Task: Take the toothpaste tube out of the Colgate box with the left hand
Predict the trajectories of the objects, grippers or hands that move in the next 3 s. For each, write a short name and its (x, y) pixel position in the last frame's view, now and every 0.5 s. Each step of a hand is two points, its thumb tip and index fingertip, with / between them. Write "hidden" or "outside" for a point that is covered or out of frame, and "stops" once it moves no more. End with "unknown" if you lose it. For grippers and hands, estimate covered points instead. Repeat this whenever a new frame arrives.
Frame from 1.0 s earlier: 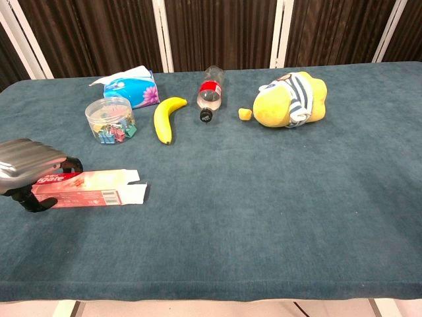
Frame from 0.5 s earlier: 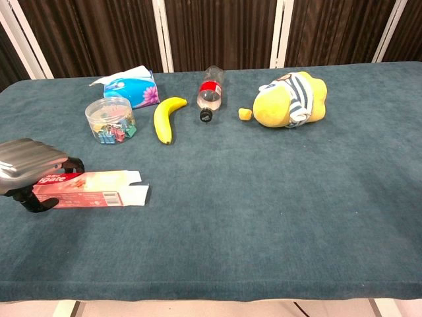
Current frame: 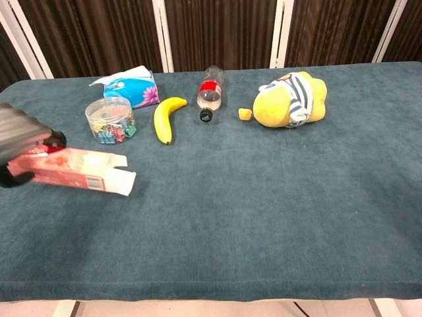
pink Colgate box: (69, 168) (39, 125) (37, 112) (36, 40) (56, 148) (65, 199) (63, 201)
pink toothpaste tube: hidden hidden (113, 150) (98, 172) stops
left robot hand: (34, 174)/(63, 147) (0, 124)/(29, 98) (0, 106)/(33, 83) (0, 36)/(8, 10) (22, 161)/(49, 129) (37, 213)/(61, 181) (18, 209)/(59, 141)

